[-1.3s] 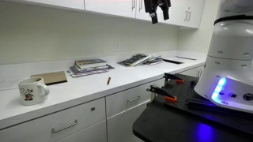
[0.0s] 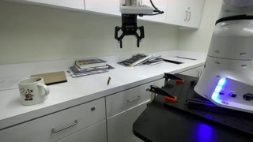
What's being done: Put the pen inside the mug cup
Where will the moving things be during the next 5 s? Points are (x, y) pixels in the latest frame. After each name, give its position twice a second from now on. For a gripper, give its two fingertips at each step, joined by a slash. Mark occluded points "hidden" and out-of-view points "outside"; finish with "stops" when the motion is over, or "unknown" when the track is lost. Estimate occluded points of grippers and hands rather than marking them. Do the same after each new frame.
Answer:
orange and black pen: (109, 81) (109, 81) (109, 81) (109, 81) (109, 81) (109, 81) (106, 79) (104, 77) (101, 75) (98, 72) (92, 69)
gripper: (137, 47)/(122, 48) (125, 60)/(113, 62) (121, 64)/(109, 66) (120, 66)/(108, 68) (118, 73)/(106, 75) (114, 78)/(104, 80) (108, 79)/(105, 79) (104, 76)/(102, 76) (98, 73)/(97, 73) (94, 70)/(93, 71) (86, 67)/(85, 68)

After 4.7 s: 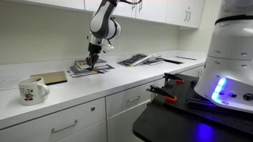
orange and black pen: (96, 71) (89, 68) (82, 67) (69, 66) (57, 65) (47, 63) (33, 59) (25, 63) (23, 70) (25, 78) (31, 85)
gripper: (91, 69)/(90, 70) (85, 66)/(84, 67) (84, 67)/(83, 67) (65, 63)/(64, 64) (52, 62)/(51, 63) (42, 58)/(42, 58) (30, 56)/(29, 56) (21, 57)/(20, 57) (17, 64)/(16, 65) (20, 73)/(19, 74) (22, 68)/(18, 71)

